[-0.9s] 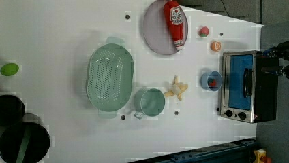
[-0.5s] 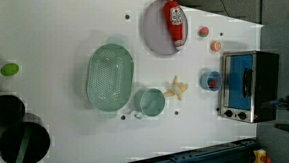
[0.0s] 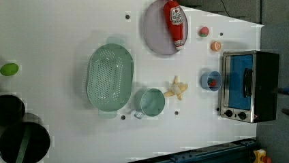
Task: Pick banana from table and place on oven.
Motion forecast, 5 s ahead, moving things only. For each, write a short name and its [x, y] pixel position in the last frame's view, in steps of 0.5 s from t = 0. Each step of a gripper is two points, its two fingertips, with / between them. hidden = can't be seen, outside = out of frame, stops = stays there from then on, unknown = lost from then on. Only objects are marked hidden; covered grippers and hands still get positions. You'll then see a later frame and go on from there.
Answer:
peeled toy banana: [177, 89] [177, 89] [177, 89] [177, 89] [178, 89] [189, 87] [222, 84] [263, 84] [282, 89] [275, 95] [271, 89]
robot gripper: [272, 90]/[282, 111] [222, 88]/[233, 105] [183, 87]/[194, 99] [180, 86]/[190, 96] [177, 86]/[185, 93] [187, 83]/[194, 89] [218, 79]/[228, 86] outside outside [272, 89]/[282, 96] [272, 82]/[285, 97]

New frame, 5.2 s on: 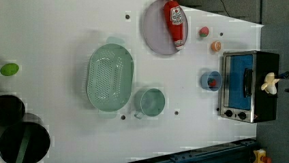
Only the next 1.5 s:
robot gripper: [274, 77]/[288, 98] outside outside [264, 80]/[275, 103]

